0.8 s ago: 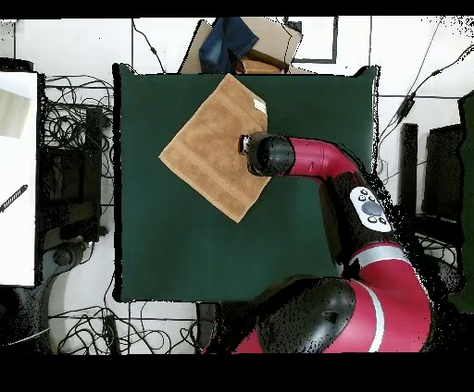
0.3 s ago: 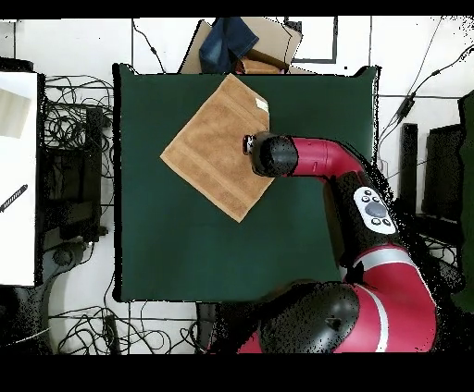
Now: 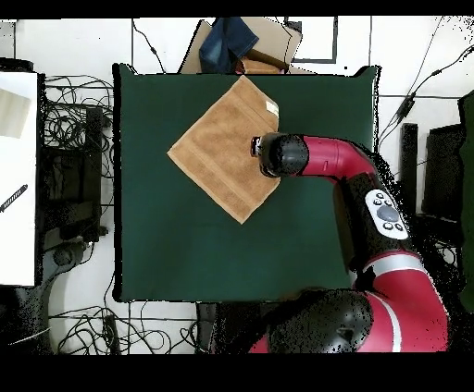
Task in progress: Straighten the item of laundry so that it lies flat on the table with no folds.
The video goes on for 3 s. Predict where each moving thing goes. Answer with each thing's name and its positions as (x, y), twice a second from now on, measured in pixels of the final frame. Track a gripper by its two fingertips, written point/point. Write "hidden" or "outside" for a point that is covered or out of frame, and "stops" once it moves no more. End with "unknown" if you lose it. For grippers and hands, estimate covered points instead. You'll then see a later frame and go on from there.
tan towel: (233, 149) (248, 149) (271, 148) (281, 147) (285, 146) stops
gripper: (267, 143)/(267, 143) (285, 143)/(285, 143) (305, 139)/(305, 139) (312, 142)/(314, 142) (302, 141)/(316, 143) (301, 142)/(315, 143) (281, 136)/(296, 137)

